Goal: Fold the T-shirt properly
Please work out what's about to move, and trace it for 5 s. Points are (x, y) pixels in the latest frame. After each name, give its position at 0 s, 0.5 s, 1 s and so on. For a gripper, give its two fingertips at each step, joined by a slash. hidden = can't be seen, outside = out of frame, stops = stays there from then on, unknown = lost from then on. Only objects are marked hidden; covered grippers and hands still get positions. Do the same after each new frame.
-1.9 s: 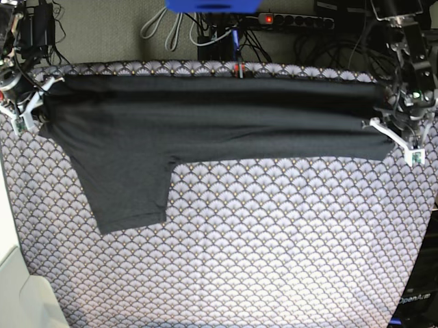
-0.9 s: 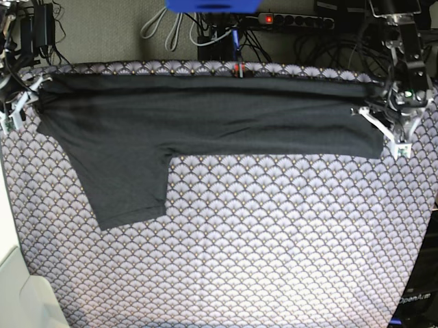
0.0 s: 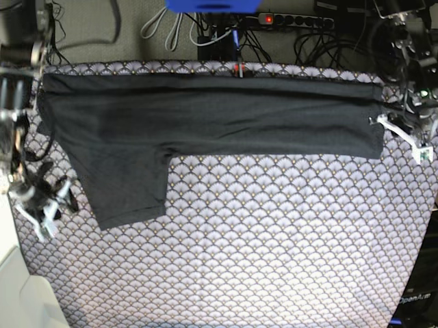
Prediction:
dark grey T-shirt: (196, 127) (196, 127) (196, 127) (196, 127) (195, 125) (199, 120) (208, 115) (211, 113) stops
robot's left gripper: (405, 131)/(396, 133) (402, 135)/(392, 137) (402, 135)/(392, 137) (402, 136)/(392, 138) (401, 135)/(391, 137) (402, 136)/(393, 138) (403, 137)/(393, 139) (410, 135)/(400, 137) (410, 135)/(400, 137) (410, 135)/(401, 137) (416, 132)/(393, 138)
robot's right gripper: (77, 207)/(62, 213) (102, 218)/(88, 222) (108, 208)/(94, 211) (100, 205)/(99, 205) (106, 196)/(105, 196) (73, 174)/(72, 174) (68, 142)/(67, 142) (51, 127)/(50, 128) (57, 117)/(56, 117) (63, 105)/(62, 105) (70, 97)/(55, 102)

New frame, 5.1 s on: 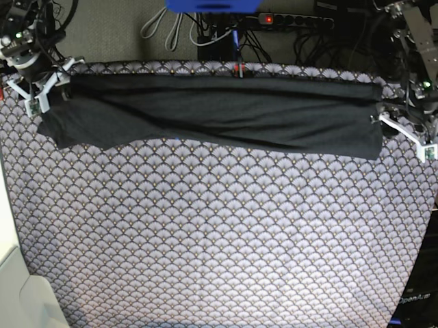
dark grey T-shirt: (211, 113) (211, 113) (211, 113) (211, 112) (207, 112) (193, 113) (178, 113) (168, 113) (166, 113) stops
robot's left gripper: (416, 130)/(391, 136) (404, 131)/(381, 138) (381, 129)/(358, 135) (380, 121)/(358, 127) (368, 125)/(363, 126) (331, 147)/(327, 147) (256, 134)/(252, 133) (233, 134)/(229, 133) (221, 137)/(217, 136) (218, 137)/(214, 136) (201, 132)/(190, 128)
robot's right gripper: (70, 96)/(51, 101) (69, 96)/(49, 103) (66, 97)/(46, 104) (65, 103)/(45, 110) (65, 102)/(45, 108) (65, 102)/(45, 109) (63, 103)/(43, 110) stops

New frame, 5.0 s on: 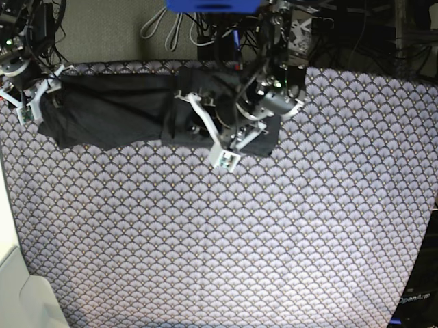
dark grey T-shirt: (164, 110) (164, 110) (164, 110) (164, 110) (164, 110) (164, 110) (164, 110) (164, 110) (160, 110) (175, 111) (197, 111)
robot's left gripper: (201, 132)/(190, 128) (271, 130)/(260, 128) (292, 127)/(281, 126) (304, 125)/(293, 125) (304, 133)/(293, 133) (304, 133)/(293, 133) (304, 131)/(293, 131) (303, 127)/(292, 127) (311, 130)/(300, 130) (349, 127)/(338, 129) (372, 127)/(361, 129)
robot's right gripper: (61, 102)/(41, 110) (51, 106)/(32, 113) (51, 120)/(25, 127) (50, 119)/(26, 124) (54, 114)/(29, 119) (57, 103)/(34, 106) (60, 104)/(37, 106) (57, 105)/(51, 106) (48, 108)/(46, 109) (86, 110)/(83, 112) (170, 104)/(167, 106)

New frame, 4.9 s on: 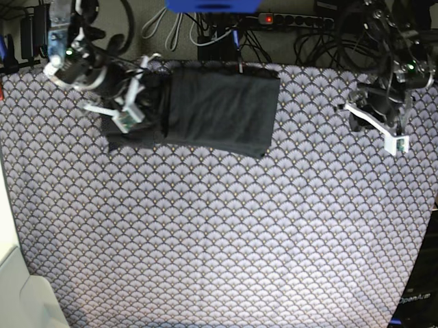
dark grey T-shirt: (194, 111) (210, 111) (217, 111) stops
robot's left gripper: (366, 127)/(356, 129) (393, 115)/(383, 118) (396, 109)/(387, 112) (395, 109)/(386, 112) (394, 106)/(385, 109) (394, 102)/(385, 105) (394, 102)/(384, 105) (393, 101)/(384, 105) (393, 102)/(384, 106) (393, 102)/(384, 106) (393, 106)/(384, 110)
robot's right gripper: (152, 100)/(149, 102) (234, 115)/(232, 118) (254, 108)/(252, 110) (271, 99)/(255, 120) (255, 114)/(239, 136) (258, 113)/(245, 136) (260, 108)/(247, 131) (263, 109)/(250, 131) (262, 130)/(261, 133) (262, 147)/(261, 150) (258, 135)/(252, 146)

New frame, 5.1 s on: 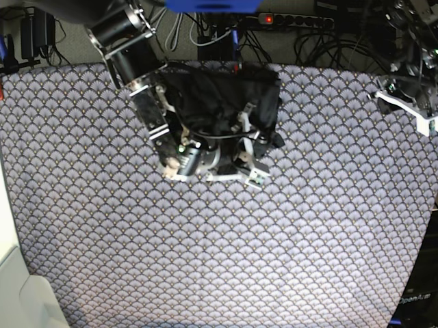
dark grey T-shirt: (218, 113) (218, 111) (218, 111) (218, 111) (218, 111) (218, 111) (218, 111) (217, 112) (203, 117) (176, 118) (163, 120)
robot's left gripper: (393, 107)/(384, 111) (388, 110)/(379, 113) (327, 127)/(310, 130) (279, 136)/(261, 139) (299, 123)/(279, 127) (277, 129)/(257, 131) (267, 122)/(248, 125) (259, 120)/(255, 121) (239, 145)/(235, 145) (186, 161)/(183, 158) (161, 163)/(160, 159)
robot's right gripper: (260, 134)/(251, 151) (251, 136)/(236, 161) (191, 141)/(174, 163) (179, 133)/(163, 156) (179, 133)/(163, 156) (179, 131)/(163, 154) (179, 131)/(163, 153) (178, 131)/(161, 153) (124, 161)/(103, 177) (49, 169)/(26, 174) (27, 152)/(5, 155)

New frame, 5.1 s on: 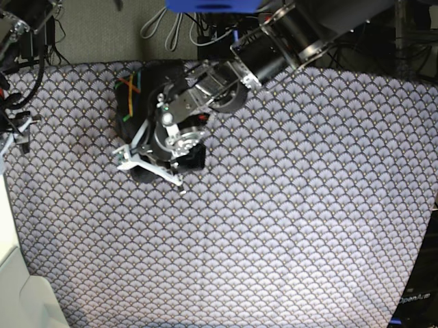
dark grey T-shirt: (161, 121) (158, 123) (155, 125) (151, 126) (151, 129) stops
robot's left gripper: (160, 166)/(159, 162) (157, 170)/(155, 166) (142, 171)/(142, 167) (144, 177)/(142, 170) (147, 217)/(133, 185) (254, 221)/(223, 203) (351, 172)/(350, 172) (355, 165)/(355, 165) (355, 161)/(355, 161) (355, 158)/(355, 158) (355, 154)/(355, 154)
robot's right gripper: (27, 149)/(5, 153) (28, 150)/(5, 154) (30, 149)/(8, 153) (31, 149)/(8, 153) (31, 149)/(9, 153) (75, 143)/(52, 154) (119, 163)/(98, 175) (133, 173)/(132, 174) (135, 182)/(135, 182) (149, 200)/(148, 201) (166, 179)/(165, 180)

